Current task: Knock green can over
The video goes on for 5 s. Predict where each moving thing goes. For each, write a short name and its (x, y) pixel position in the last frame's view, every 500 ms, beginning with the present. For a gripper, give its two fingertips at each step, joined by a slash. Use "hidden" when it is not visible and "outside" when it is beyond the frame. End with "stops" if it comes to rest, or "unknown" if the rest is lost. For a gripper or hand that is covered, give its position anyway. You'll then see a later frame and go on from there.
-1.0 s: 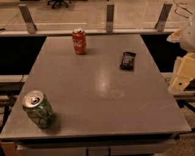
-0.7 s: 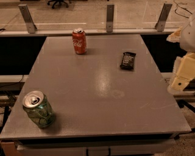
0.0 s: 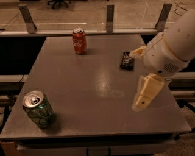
green can: (39, 109) (39, 109) (39, 109) (39, 109) (39, 109) (39, 109) (39, 109) (39, 108) (39, 105) (56, 87) (74, 78)
robot gripper: (136, 109)/(130, 55) (107, 122)/(99, 64) (104, 122)/(97, 63) (98, 122)/(91, 64) (79, 124)/(76, 68) (62, 128)/(61, 73) (45, 134)/(48, 80) (33, 129)/(37, 89) (29, 120)/(37, 91) (48, 99)/(54, 74) (68, 88)/(70, 65)

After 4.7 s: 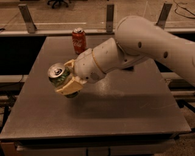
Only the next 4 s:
green can: (64, 80) (79, 76) (86, 77) (89, 81) (86, 85) (75, 89) (72, 91) stops
robot gripper: (57, 91)/(61, 67) (74, 86)/(75, 64) (84, 88)/(82, 66) (87, 92)/(84, 71) (86, 100)/(82, 75) (88, 105)/(76, 68) (91, 106)/(77, 64) (101, 103)/(89, 59) (124, 97)/(116, 48)

